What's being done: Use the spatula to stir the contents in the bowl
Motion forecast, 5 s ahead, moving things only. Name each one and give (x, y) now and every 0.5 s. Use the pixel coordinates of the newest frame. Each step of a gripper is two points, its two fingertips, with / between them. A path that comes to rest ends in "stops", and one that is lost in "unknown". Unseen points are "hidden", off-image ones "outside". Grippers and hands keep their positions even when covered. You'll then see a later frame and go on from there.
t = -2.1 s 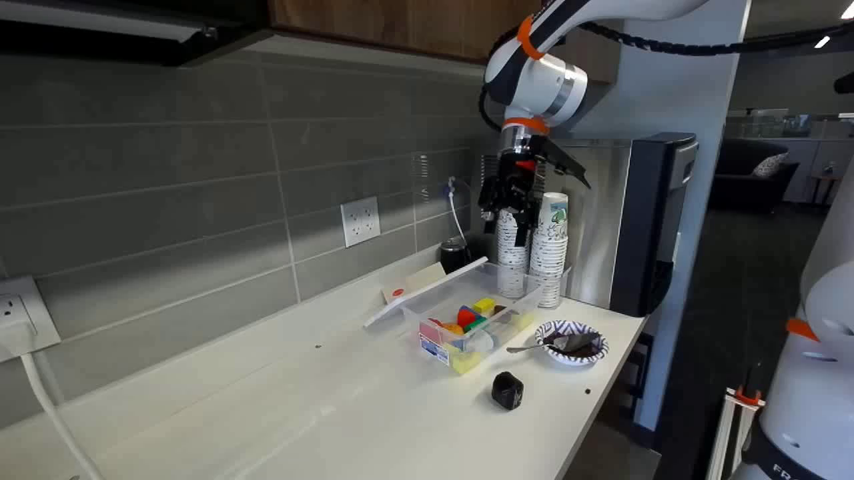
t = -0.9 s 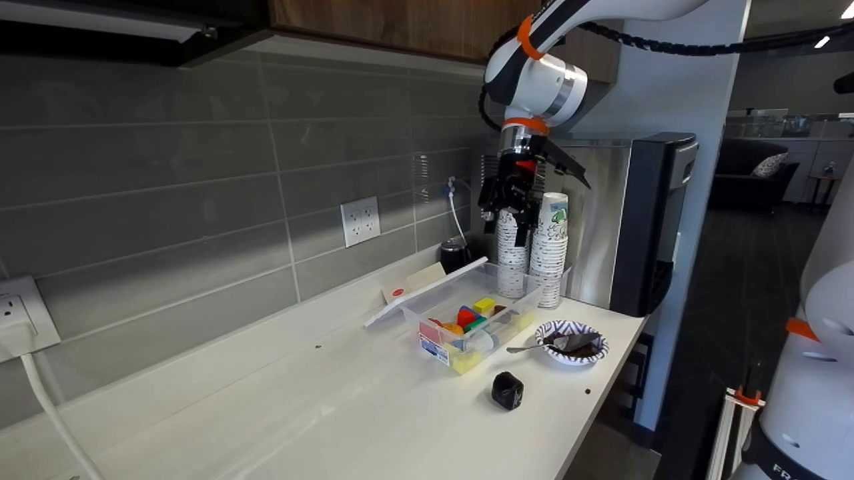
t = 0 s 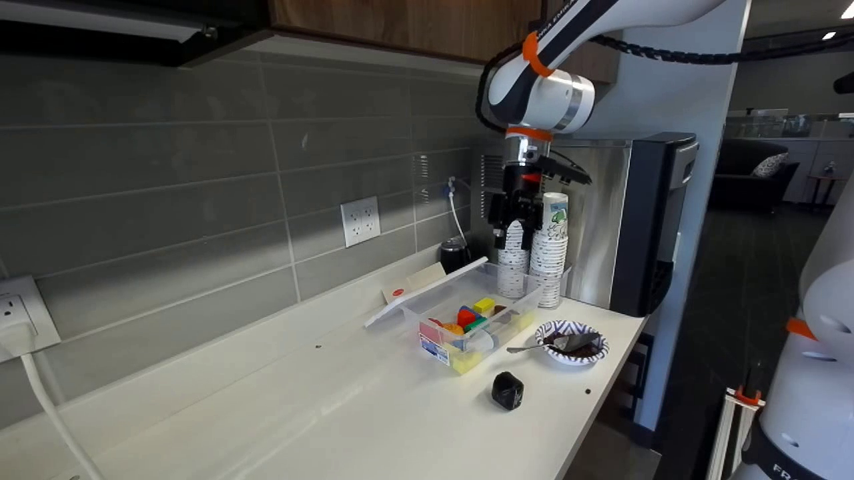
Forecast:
gripper: (527, 250)/(503, 250) (537, 238)/(521, 242) (563, 243)/(561, 252) (563, 246)/(565, 261) (554, 265)/(554, 284) (552, 296)/(553, 317) (543, 315)/(544, 339) (528, 334)/(527, 361) (518, 348)/(516, 377) (513, 361)/(511, 375) (511, 359)/(510, 361)

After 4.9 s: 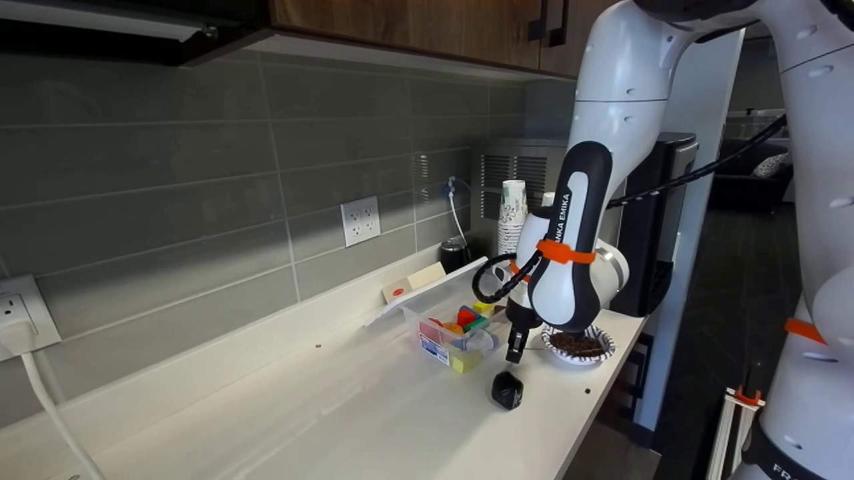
metal spatula: (559, 351) (559, 340) (558, 317) (556, 327) (562, 340) (574, 336) (584, 318) (589, 312) (583, 311) (569, 318) (557, 328)
gripper: (510, 361)/(510, 362) (509, 344)/(508, 346) (505, 320)/(504, 321) (500, 330)/(500, 332) (505, 344)/(504, 345) (514, 337)/(513, 338) (526, 321)/(525, 322) (528, 310)/(528, 311) (521, 304)/(521, 305) (514, 311)/(514, 312) (502, 314)/(502, 315)

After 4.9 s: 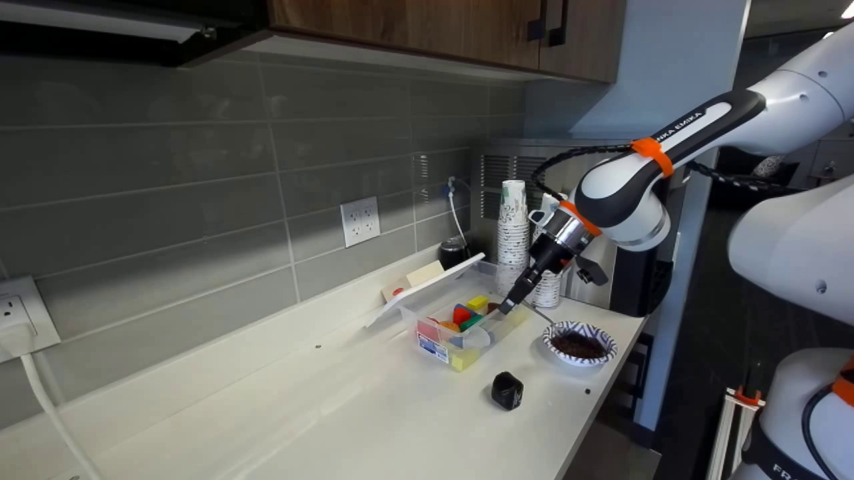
gripper: (503, 314)/(503, 315) (496, 312)/(496, 312) (495, 303)/(495, 304) (502, 301)/(501, 302) (503, 307)/(503, 308) (497, 302)/(497, 303) (498, 291)/(497, 292) (500, 282)/(500, 282) (505, 290)/(504, 290) (503, 295)/(502, 296) (494, 283)/(493, 283)

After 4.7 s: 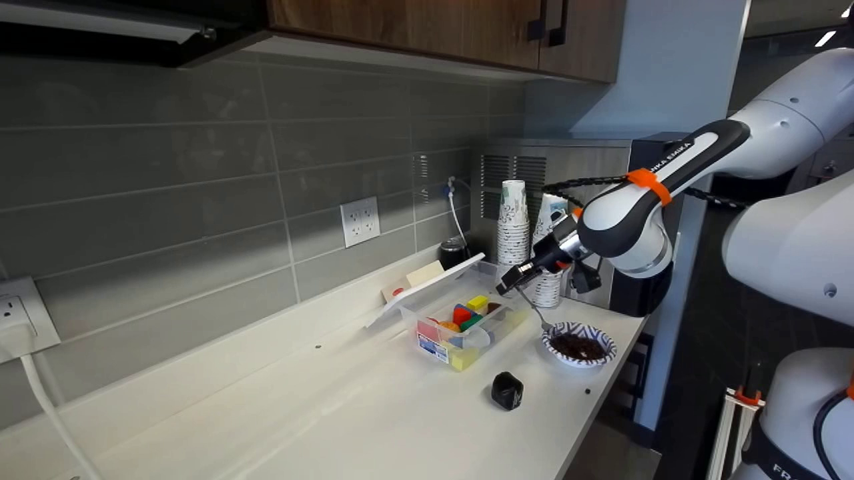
gripper: (500, 293)/(499, 294) (492, 278)/(491, 278) (501, 273)/(500, 274) (515, 275)/(514, 275) (515, 285)/(514, 286) (503, 283)/(502, 283) (503, 269)/(502, 269) (516, 264)/(514, 264) (520, 278)/(519, 278) (511, 287)/(510, 287) (510, 291)/(509, 292)

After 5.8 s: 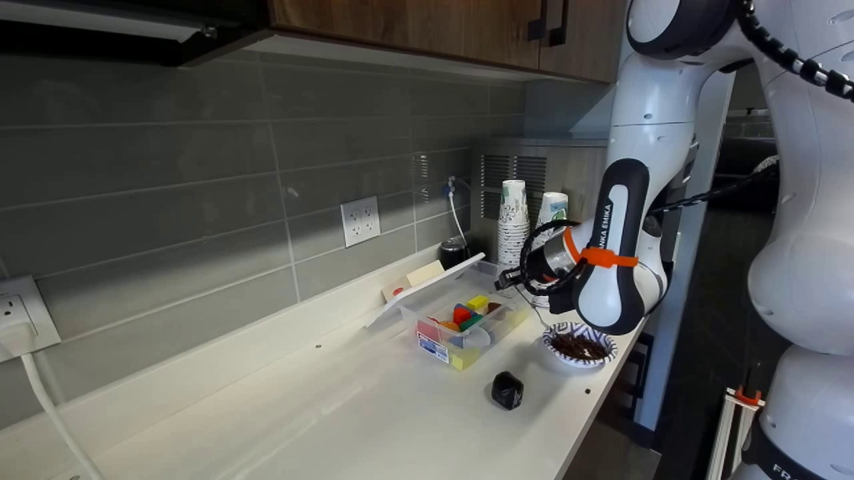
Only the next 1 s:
metal spatula: (548, 329) (555, 342) (562, 343)
gripper: (499, 286)/(496, 287) (510, 285)/(492, 289) (516, 280)/(490, 286)

